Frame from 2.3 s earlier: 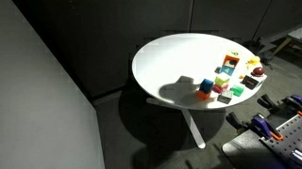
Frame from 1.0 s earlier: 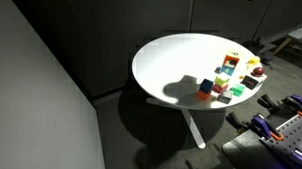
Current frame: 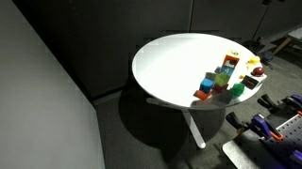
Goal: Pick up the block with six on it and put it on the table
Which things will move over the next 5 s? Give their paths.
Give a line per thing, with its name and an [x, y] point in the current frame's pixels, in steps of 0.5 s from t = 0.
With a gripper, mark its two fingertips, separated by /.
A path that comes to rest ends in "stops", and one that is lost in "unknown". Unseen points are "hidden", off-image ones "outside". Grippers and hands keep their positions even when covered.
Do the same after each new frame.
gripper: [281, 2]/[266, 6] [284, 18]/[269, 22] [286, 25]/[270, 30] [286, 26]/[270, 30] [286, 26]/[270, 30] [275, 29]/[260, 33] [262, 33]/[248, 38] [254, 36]/[241, 40] [248, 40]/[237, 45] [245, 45]/[236, 51] [245, 48]/[237, 54]

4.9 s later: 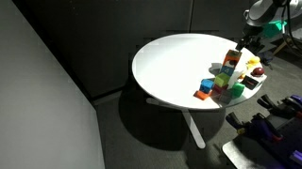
orange soft block with number six: [232, 59] [232, 59] [232, 59] [232, 59] [232, 59] [232, 59] [232, 58] [225, 55] [216, 55] [207, 59] [202, 63]
gripper: [245, 48]/[237, 54] [243, 48]/[236, 54] [241, 49]/[233, 55] [240, 49]/[233, 56] [240, 52]/[233, 59] [238, 55]/[234, 58] [237, 53]/[234, 56] [230, 51]/[227, 53] [220, 51]/[217, 52] [211, 55]/[209, 56] [206, 60]/[203, 61]

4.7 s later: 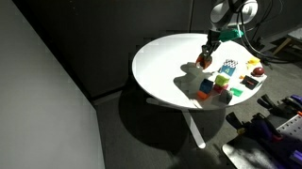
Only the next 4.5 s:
orange soft block with number six: [204, 61] [201, 66] [201, 69] stops
gripper: [208, 58]/[205, 59] [205, 62]/[203, 63] [205, 66]/[203, 66] [207, 66]/[201, 68] [210, 61]/[199, 63] [213, 54]/[201, 56] [221, 49]/[208, 51] [230, 43]/[217, 47] [240, 38]/[225, 42] [246, 30]/[230, 34]

